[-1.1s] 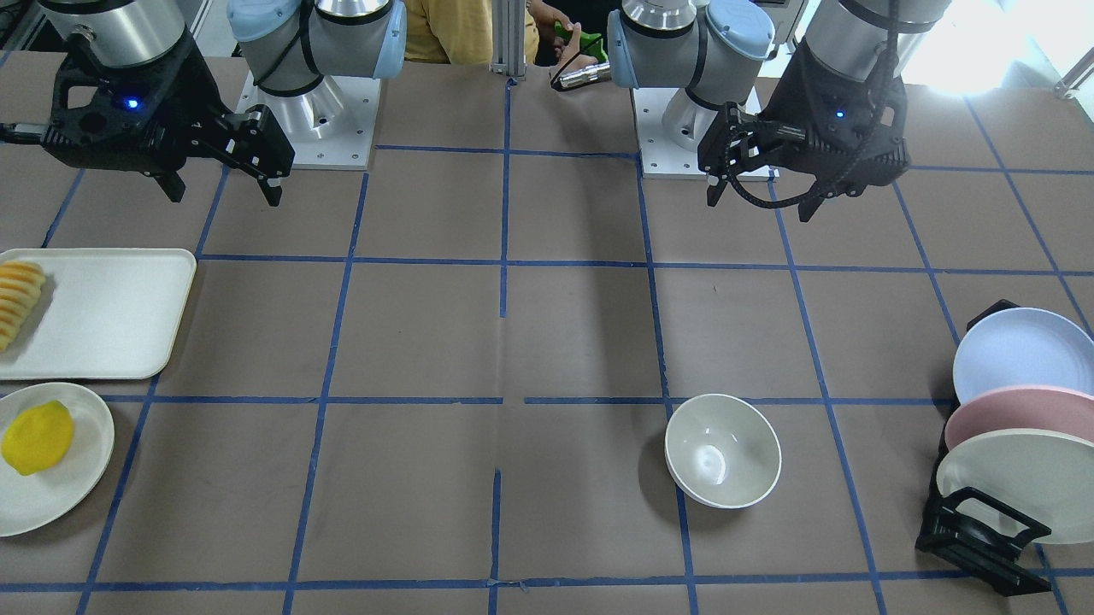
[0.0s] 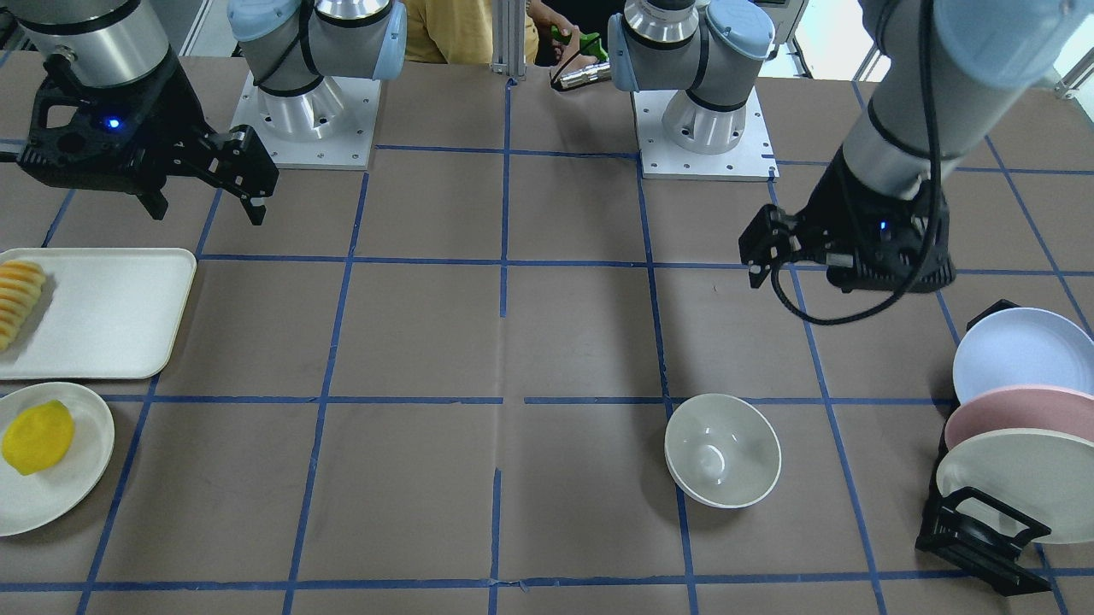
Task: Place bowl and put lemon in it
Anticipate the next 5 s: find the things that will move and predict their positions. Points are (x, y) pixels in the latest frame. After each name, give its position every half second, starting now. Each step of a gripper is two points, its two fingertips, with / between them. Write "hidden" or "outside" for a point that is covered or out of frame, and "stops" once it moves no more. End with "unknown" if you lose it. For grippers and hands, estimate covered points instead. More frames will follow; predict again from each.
white bowl: (721, 451) (721, 451) (721, 451) (721, 451) (692, 444) (626, 429) (576, 415) (539, 402) (502, 388) stops
yellow lemon: (38, 437) (38, 437) (38, 437) (38, 437) (38, 437) (38, 437) (38, 433) (38, 424) (38, 415) (152, 408) (291, 401)
robot's left gripper: (837, 285)/(755, 281) (822, 408)/(753, 404) (808, 436)/(747, 431) (786, 444)/(737, 439) (757, 451)/(757, 451) (725, 446)/(725, 446) (580, 406)/(580, 406) (547, 382)/(547, 382) (550, 385)/(538, 386) (602, 369)/(561, 371) (729, 301)/(681, 296)
robot's right gripper: (256, 222)/(166, 217) (170, 278)/(87, 265) (66, 328)/outside (28, 381)/outside (51, 435)/outside (67, 439)/outside (73, 442)/(3, 449) (54, 440)/(3, 445) (80, 416)/(27, 418) (208, 401)/(154, 399) (357, 390)/(307, 388)

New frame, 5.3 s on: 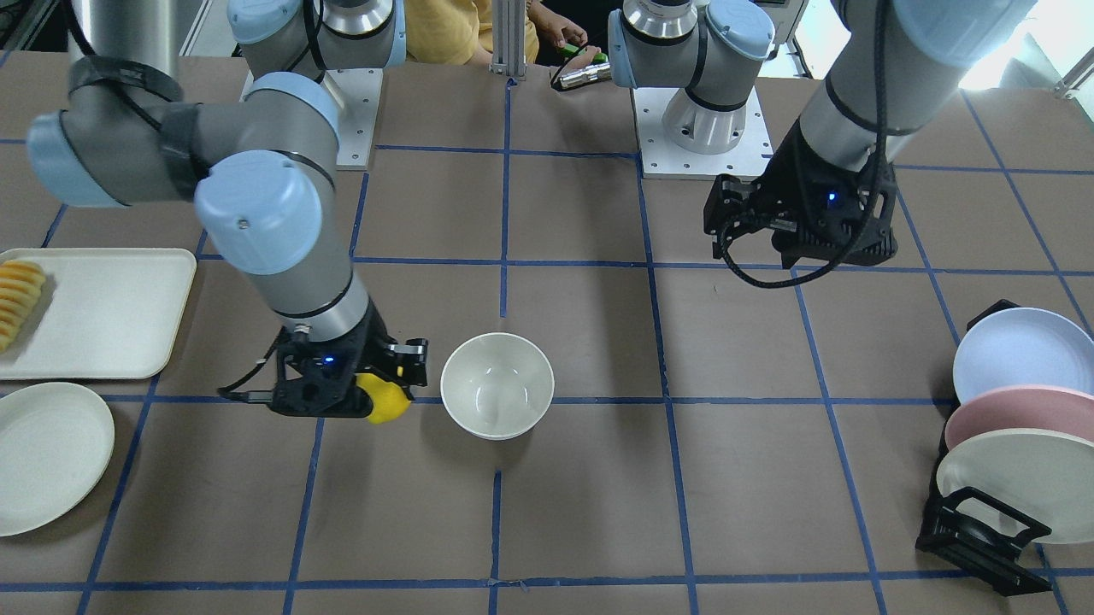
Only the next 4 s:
yellow lemon: (380, 396) (441, 392) (498, 388) stops
robot's left gripper: (782, 250)/(720, 241) (778, 227)/(694, 216) (778, 223)/(695, 211) (780, 215)/(697, 204) (783, 214)/(699, 203) stops
robot's right gripper: (435, 393)/(387, 394) (506, 387)/(461, 388) (521, 386)/(478, 387) (521, 389)/(479, 389) (521, 391)/(474, 391) (508, 375)/(439, 375) (374, 316)/(298, 303) (260, 256)/(179, 231) (280, 220)/(197, 205)

